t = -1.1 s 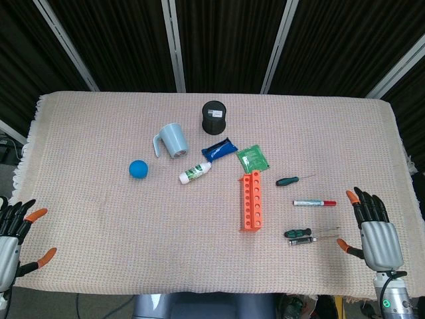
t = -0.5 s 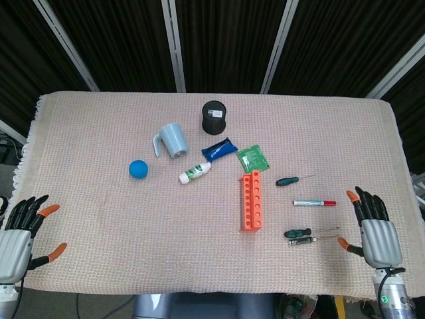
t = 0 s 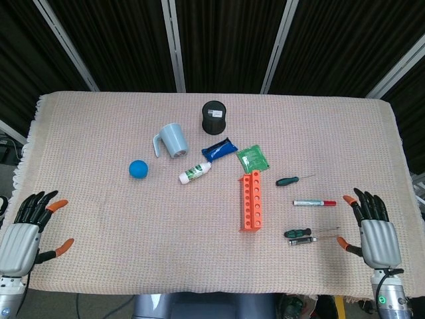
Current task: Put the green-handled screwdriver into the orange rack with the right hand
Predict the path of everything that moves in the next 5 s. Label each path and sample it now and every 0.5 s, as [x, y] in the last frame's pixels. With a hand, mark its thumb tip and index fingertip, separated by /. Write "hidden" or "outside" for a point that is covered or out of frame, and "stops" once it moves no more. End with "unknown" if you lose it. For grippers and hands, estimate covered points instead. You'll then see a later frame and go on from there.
green-handled screwdriver: [291, 181] [291, 181] [291, 181] [291, 181] [291, 181] [291, 181] [291, 181] [291, 181] [290, 179] [280, 177] [274, 173]
left robot hand: [73, 240]/[67, 201] [73, 237]/[68, 200] [76, 234]/[75, 203] [80, 231]/[80, 203] [79, 231]/[78, 203] stops
right robot hand: [337, 238]/[344, 197] [328, 227]/[329, 193] [305, 207]/[301, 178] [292, 187]/[284, 169] [284, 186]/[277, 171] [282, 185]/[277, 174] [282, 185]/[278, 177] [282, 186]/[279, 177] [280, 186]/[277, 176] [278, 183]/[274, 172] [275, 179]/[272, 165]

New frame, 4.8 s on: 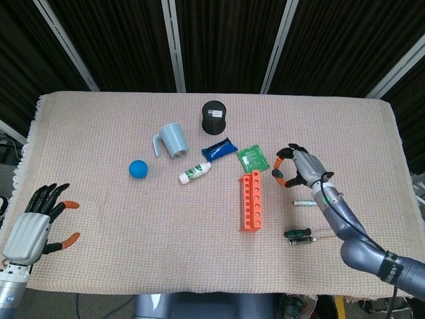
green-handled screwdriver: [278, 174] [266, 172] [264, 172] [262, 177] [264, 173] [261, 178] [258, 182] [256, 183] [256, 185] [257, 184] [253, 186]
right robot hand: [278, 180]/[276, 167] [268, 175]/[266, 161] [267, 175]/[265, 161] [264, 180]/[262, 167] [267, 177]/[264, 163] [263, 182]/[261, 169] [260, 186]/[257, 174] [257, 189]/[254, 177] [256, 190]/[252, 178] [258, 189]/[254, 177] [261, 194]/[257, 167]

